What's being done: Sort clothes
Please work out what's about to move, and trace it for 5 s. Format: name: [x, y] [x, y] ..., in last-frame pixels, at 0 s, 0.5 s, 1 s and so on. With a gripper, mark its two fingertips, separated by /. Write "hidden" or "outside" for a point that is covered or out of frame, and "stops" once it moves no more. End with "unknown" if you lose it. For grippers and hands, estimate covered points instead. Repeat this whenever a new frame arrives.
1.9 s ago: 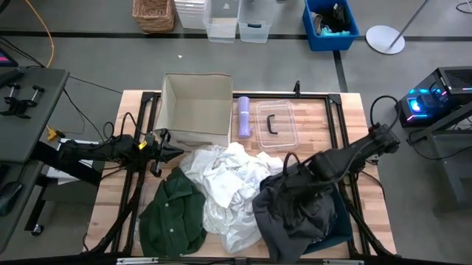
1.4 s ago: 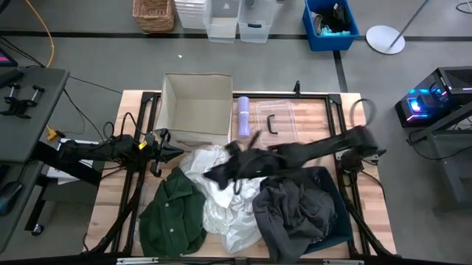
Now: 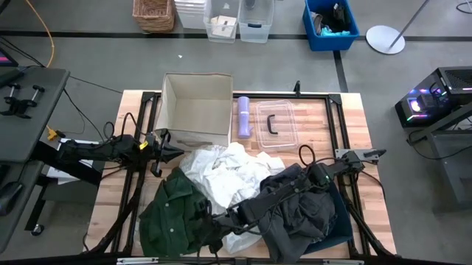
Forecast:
green button-up shirt: [175, 217] [201, 188] [226, 160] [252, 131] [340, 187] [310, 205] [294, 202] [295, 211] [292, 216] stops
right gripper: [184, 219]/[190, 240] [224, 191]/[228, 206] [264, 162]/[266, 171] [304, 134]/[304, 137] [372, 142]/[373, 145] [353, 170]/[355, 173] [325, 195]/[327, 198] [297, 217]/[300, 219] [279, 211]/[283, 218] [246, 176]/[254, 193] [228, 175]/[234, 186]

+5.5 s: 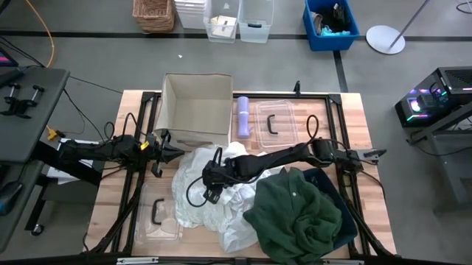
small white cloth: [223, 184] [195, 133] [197, 94] [197, 114] [195, 125] stops
smooth white shirt: [244, 193] [244, 193] [244, 193] [244, 193] [244, 193] [244, 193] [244, 192] [240, 183] [233, 142] [229, 98] [228, 108]
right gripper: [215, 181]/[217, 184] [212, 124]/[212, 127] [202, 89]/[202, 92] [203, 90]/[198, 102] [218, 119]/[218, 135] [236, 170]/[242, 184] [243, 176]/[244, 179] [239, 146]/[241, 149] [239, 87]/[239, 90] [234, 26]/[233, 29] [201, 56]/[199, 62]

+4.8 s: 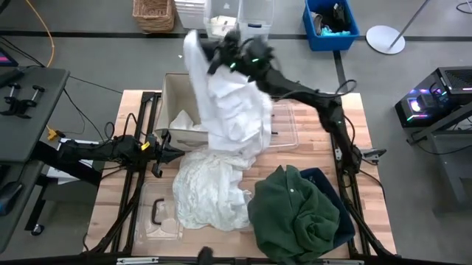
smooth white shirt: [229, 103] [228, 117] [227, 124] [226, 121] [224, 118] [224, 117] [224, 115] [213, 109] [195, 99] [194, 97] [196, 104]
right gripper: [201, 46]/[201, 49] [200, 77]/[196, 88] [208, 100]/[204, 115] [231, 110]/[229, 126] [254, 120]/[254, 136] [251, 124]/[251, 129] [250, 108]/[251, 112] [235, 88]/[235, 91] [211, 73]/[211, 76] [210, 81]/[209, 83] [214, 92]/[213, 96]

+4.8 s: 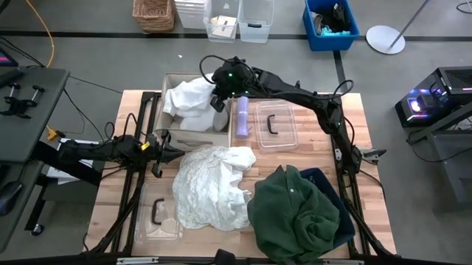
right gripper: [212, 90]/[212, 93] [215, 95]/[214, 101] [216, 92]/[212, 103] [215, 90]/[210, 103] [215, 89]/[209, 103] [215, 88]/[210, 102] stops

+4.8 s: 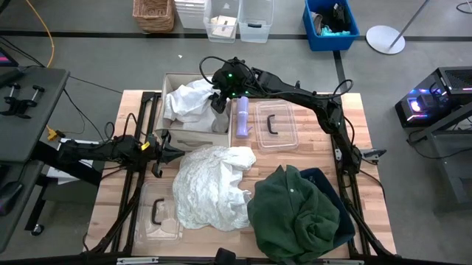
white lace garment: [211, 188] [211, 188] [211, 188] [211, 188] [211, 188] [211, 188] [211, 188] [209, 183] [197, 129] [204, 87] [193, 93]
right gripper: [213, 86]/[209, 99] [212, 88]/[209, 99] [222, 97]/[218, 113] [220, 152]/[220, 170] [219, 182]/[220, 201] [219, 189]/[219, 206] [220, 197]/[220, 203] [221, 191]/[221, 193] [221, 94]/[220, 97] [215, 45]/[214, 48] [192, 61]/[190, 64]

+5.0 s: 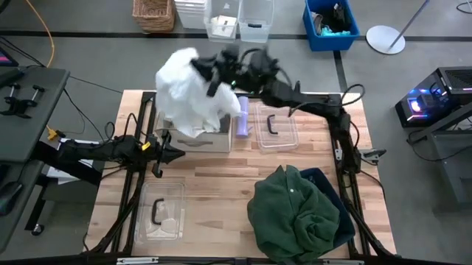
white lace garment: [193, 93] [191, 109] [194, 111] stops
right gripper: [192, 61]/[190, 64] [191, 92]/[189, 95] [205, 102]/[201, 109] [215, 99]/[207, 113] [237, 110]/[232, 127] [281, 119]/[277, 136] [283, 130]/[284, 143] [287, 131]/[288, 144] [289, 134]/[291, 147] [288, 136]/[290, 150] [287, 143]/[287, 150]

